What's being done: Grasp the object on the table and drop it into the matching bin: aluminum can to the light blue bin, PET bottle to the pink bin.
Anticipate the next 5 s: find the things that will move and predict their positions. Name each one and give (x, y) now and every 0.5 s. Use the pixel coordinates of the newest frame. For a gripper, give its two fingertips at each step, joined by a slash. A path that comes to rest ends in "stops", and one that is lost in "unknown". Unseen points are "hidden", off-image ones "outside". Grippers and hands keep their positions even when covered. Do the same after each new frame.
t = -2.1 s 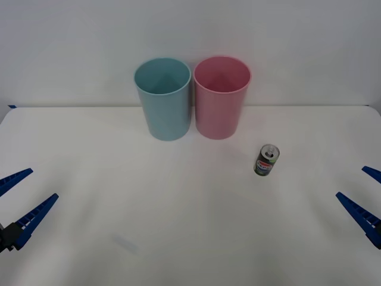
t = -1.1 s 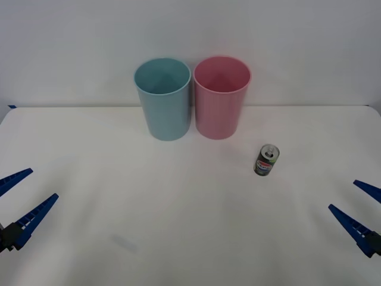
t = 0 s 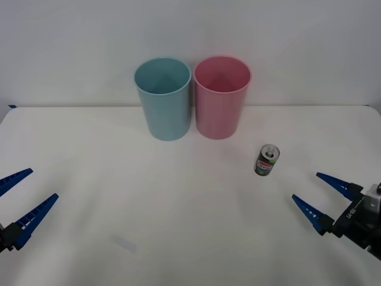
black Pepsi aluminum can: (267, 160) (267, 160) (267, 160) (267, 160) (267, 160) (268, 160) (268, 158) (266, 149) (256, 127) (246, 106) (233, 84)
right gripper: (293, 196)/(317, 174) (278, 188)/(303, 167) (262, 176)/(287, 157) (251, 168)/(278, 151) (246, 163)/(274, 147) (254, 159)/(270, 150) (257, 157)/(269, 149) (254, 149)/(266, 140) (243, 127)/(256, 119) (232, 106)/(246, 97) (218, 84)/(232, 76)

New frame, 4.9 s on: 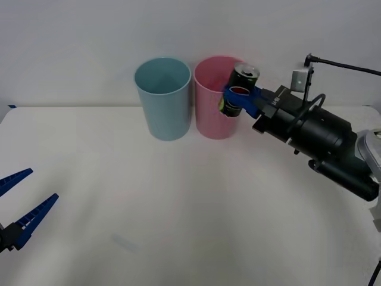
black Pepsi aluminum can: (239, 90) (217, 68) (195, 49) (176, 42) (164, 37) (161, 43) (159, 88) hidden hidden hidden hidden
right gripper: (224, 90)/(238, 82) (201, 69)/(216, 60) (179, 49)/(195, 40) (161, 42)/(177, 33) (150, 38)/(166, 29) (146, 40)/(163, 31) (137, 41)/(171, 26) (143, 45)/(179, 27) (171, 69)/(204, 47) (200, 95)/(231, 69) (230, 127)/(258, 96)

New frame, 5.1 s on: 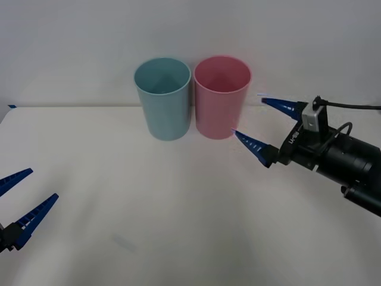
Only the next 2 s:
right gripper: (235, 131)/(262, 100) (275, 159)/(300, 126) (302, 167)/(330, 138) (319, 182)/(347, 154) (330, 194)/(357, 167)

